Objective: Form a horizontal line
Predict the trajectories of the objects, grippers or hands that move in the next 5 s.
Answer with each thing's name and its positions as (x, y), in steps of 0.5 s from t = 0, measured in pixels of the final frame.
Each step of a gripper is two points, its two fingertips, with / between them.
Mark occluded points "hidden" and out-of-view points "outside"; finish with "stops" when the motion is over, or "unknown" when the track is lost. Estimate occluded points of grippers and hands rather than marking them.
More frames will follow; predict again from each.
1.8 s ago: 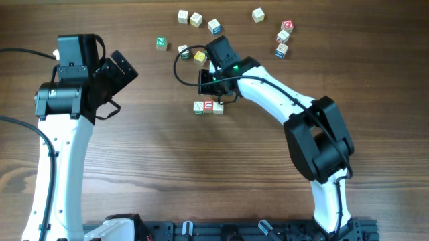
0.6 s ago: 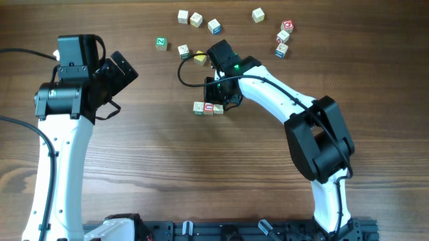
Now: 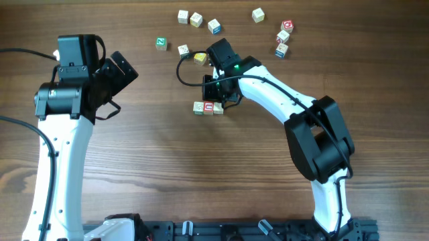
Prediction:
robot's right gripper: (208, 97)/(208, 97) (208, 101)/(208, 101) (213, 84)/(213, 84) (220, 80)/(220, 80) (214, 89)/(215, 89) (218, 88)/(218, 88) (219, 90)/(219, 90) (214, 95)/(214, 95) (214, 98)/(214, 98) (214, 98)/(214, 98) (208, 98)/(208, 98)

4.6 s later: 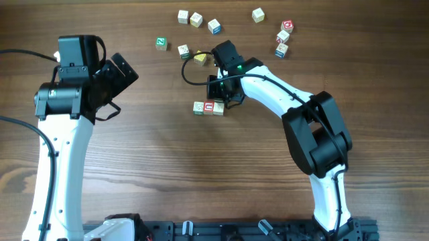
robot's left gripper: (98, 94)/(128, 71) (98, 94)/(128, 71) (98, 94)/(128, 71) (98, 94)/(128, 71) (98, 94)/(128, 71) (98, 94)/(128, 71) (98, 94)/(128, 71) (98, 94)/(128, 71) (98, 94)/(128, 71) (98, 94)/(128, 71) (106, 89)/(121, 77)
robot's right gripper: (213, 96)/(213, 96) (207, 99)/(207, 99) (207, 99)/(207, 99) (204, 97)/(205, 97) (205, 99)/(205, 99) (221, 92)/(221, 92) (223, 99)/(224, 99) (221, 100)/(221, 100) (219, 100)/(219, 100) (219, 101)/(219, 101) (230, 96)/(230, 96)

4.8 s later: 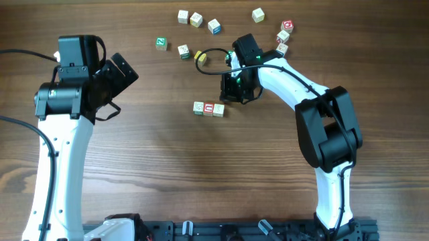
robot's left gripper: (98, 94)/(128, 71) (128, 89)/(128, 89) (156, 99)/(156, 99) (175, 96)/(175, 96) (183, 104)/(183, 104) (183, 105)/(183, 105) (186, 105)/(186, 105) (188, 105)/(189, 105) (190, 105)/(190, 105) (190, 105)/(190, 105) (191, 109)/(191, 109)
robot's right gripper: (222, 98)/(223, 98) (241, 104)/(241, 104) (241, 107)/(241, 108) (236, 109)/(237, 109) (234, 106)/(235, 106) (231, 114)/(231, 114) (227, 115)/(227, 115) stops

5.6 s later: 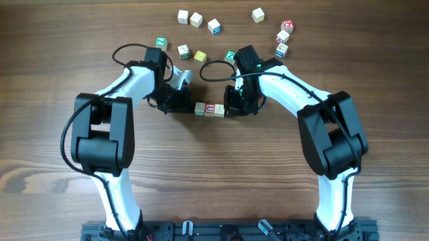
robot's left gripper: (195, 111)/(195, 111) (195, 111)/(195, 111) (196, 113)/(196, 113) (195, 113)/(195, 113) (195, 112)/(195, 112) (195, 112)/(195, 112) (194, 112)/(195, 112) (185, 110)/(185, 110) (167, 90)/(168, 90) (134, 102)/(149, 105) (114, 105)/(158, 116)
robot's right gripper: (226, 114)/(226, 114) (226, 111)/(227, 111) (229, 113)/(229, 113) (229, 114)/(230, 114) (228, 115)/(229, 115) (228, 115)/(228, 115) (230, 116)/(231, 116) (239, 117)/(239, 117) (280, 85)/(280, 85) (322, 71)/(330, 73) (328, 70)/(372, 85)

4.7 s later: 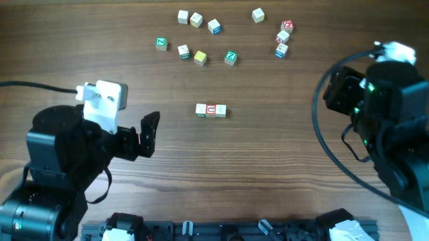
robot's right gripper: (334, 68)/(362, 78) (322, 73)/(365, 87) (312, 87)/(355, 96) (308, 89)/(352, 96) (299, 76)/(340, 80) (332, 88)/(368, 99) (337, 108)/(374, 111) (324, 118)/(355, 124) (318, 121)/(355, 123) stops

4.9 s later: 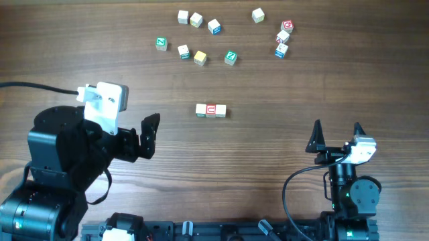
robot's left gripper: (115, 106)/(158, 116) (114, 129)/(156, 138) (93, 116)/(140, 123) (100, 114)/(143, 118) (111, 127)/(149, 129) stops
robot's right gripper: (318, 121)/(355, 123) (318, 121)/(355, 123) (318, 121)/(355, 123) (318, 121)/(355, 123) (318, 121)/(355, 123) (318, 121)/(355, 123) (318, 121)/(355, 123) (318, 121)/(355, 123) (310, 122)/(347, 122) (309, 124)/(348, 120) (303, 126)/(341, 119)

